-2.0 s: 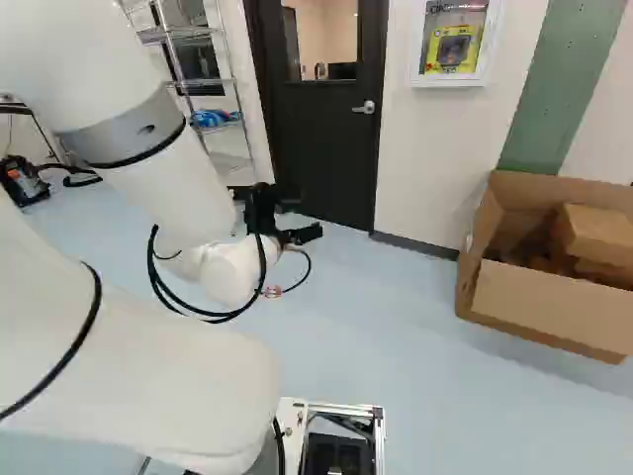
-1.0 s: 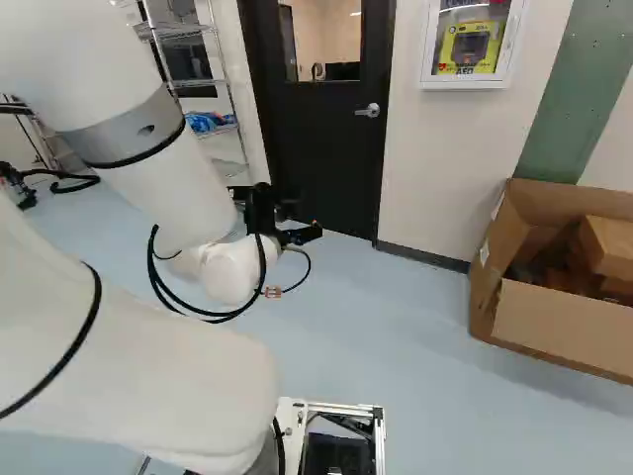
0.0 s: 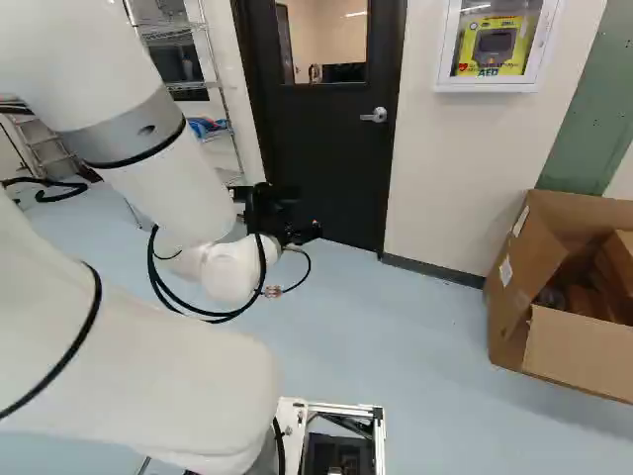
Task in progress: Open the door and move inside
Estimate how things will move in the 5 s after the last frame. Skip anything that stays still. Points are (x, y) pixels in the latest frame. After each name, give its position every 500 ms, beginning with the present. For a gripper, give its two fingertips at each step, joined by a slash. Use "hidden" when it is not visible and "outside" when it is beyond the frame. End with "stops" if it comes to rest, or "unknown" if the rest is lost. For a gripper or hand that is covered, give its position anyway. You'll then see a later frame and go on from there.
black door with window and lever handle: (323, 119) (319, 121) (295, 124) (287, 126) (286, 129) (286, 132) (285, 135) (276, 139) (261, 142) (252, 146) (253, 150)

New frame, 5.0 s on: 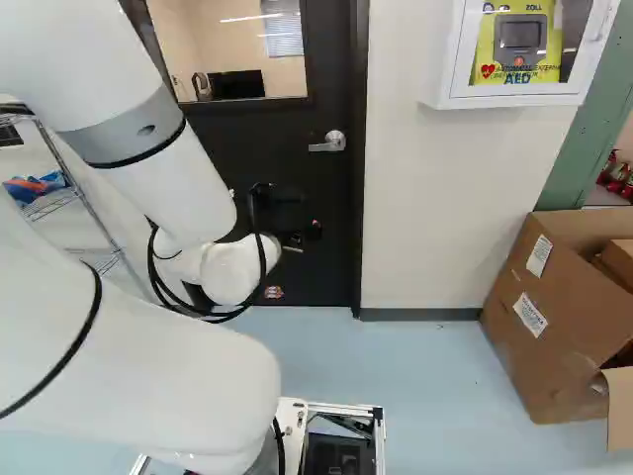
black robot gripper: (315, 225)/(321, 229) (315, 225)/(321, 229) (315, 225)/(321, 229) (315, 224)/(321, 228) (315, 219)/(321, 223) (316, 207)/(322, 211) (316, 192)/(322, 196) (317, 176)/(323, 180) (317, 161)/(323, 165) (318, 149)/(323, 153) (318, 142)/(323, 146)

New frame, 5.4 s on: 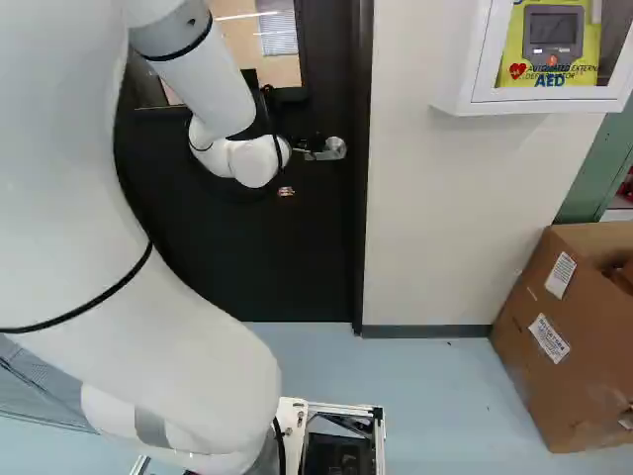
black robot gripper: (318, 136)/(323, 140) (318, 144)/(324, 148) (319, 154)/(325, 158) (320, 166)/(326, 170) (322, 176)/(328, 180) (325, 179)/(331, 183) (327, 179)/(333, 183) (327, 178)/(333, 182) (323, 175)/(329, 179) (317, 173)/(323, 177) (312, 171)/(318, 175)

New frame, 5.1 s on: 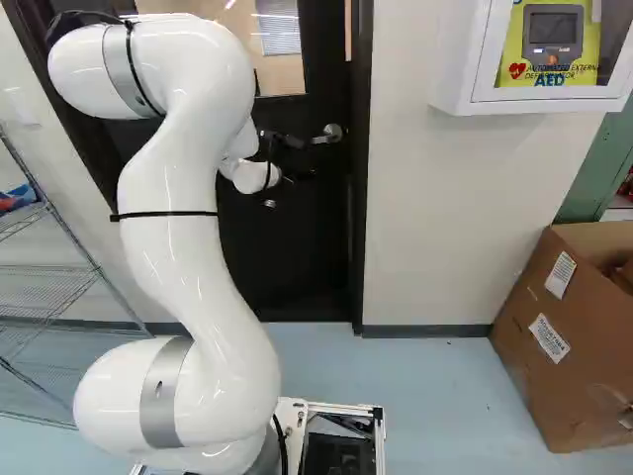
black robot gripper: (311, 170)/(316, 174) (301, 166)/(307, 170) (292, 163)/(298, 167) (287, 161)/(293, 165) (287, 161)/(293, 165) (288, 162)/(294, 166) (287, 163)/(293, 167) (285, 167)/(291, 171) (285, 172)/(291, 176) (290, 176)/(296, 180) (298, 180)/(304, 184)

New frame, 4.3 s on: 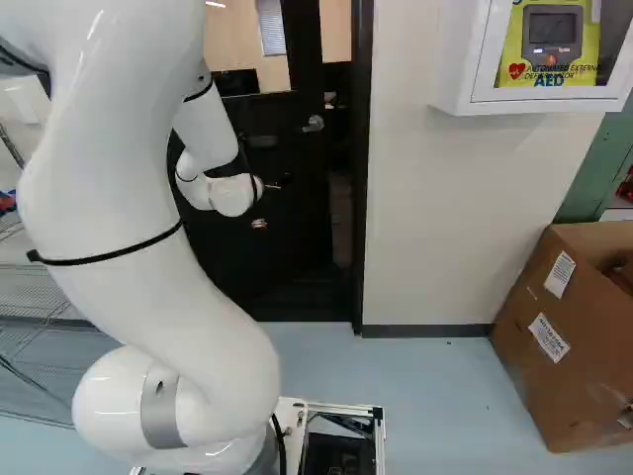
black door with window and lever handle: (233, 148) (233, 148) (233, 148) (233, 148) (233, 148) (233, 148) (231, 153) (231, 159) (244, 165) (254, 170) (262, 174)
black robot gripper: (287, 174)/(293, 178) (295, 178)/(301, 182) (304, 182)/(310, 186) (313, 185)/(319, 189) stops

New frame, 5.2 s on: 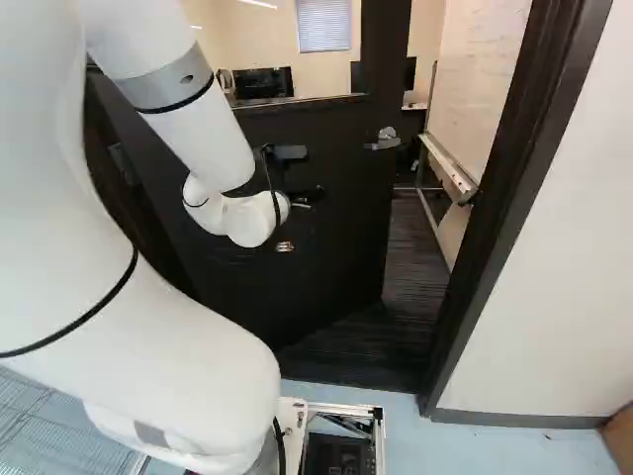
black door with window and lever handle: (263, 174) (263, 174) (263, 174) (263, 174) (261, 174) (252, 173) (243, 171) (233, 170) (221, 169) (206, 167) (193, 166)
black robot gripper: (318, 186)/(323, 190) (318, 186)/(323, 190) (318, 185)/(324, 189) (319, 186)/(324, 190) (318, 187)/(323, 191) (311, 184)/(316, 189) (301, 181)/(306, 185) (291, 176)/(296, 181) (280, 172)/(285, 176) (264, 166)/(269, 170) (252, 163)/(257, 167)

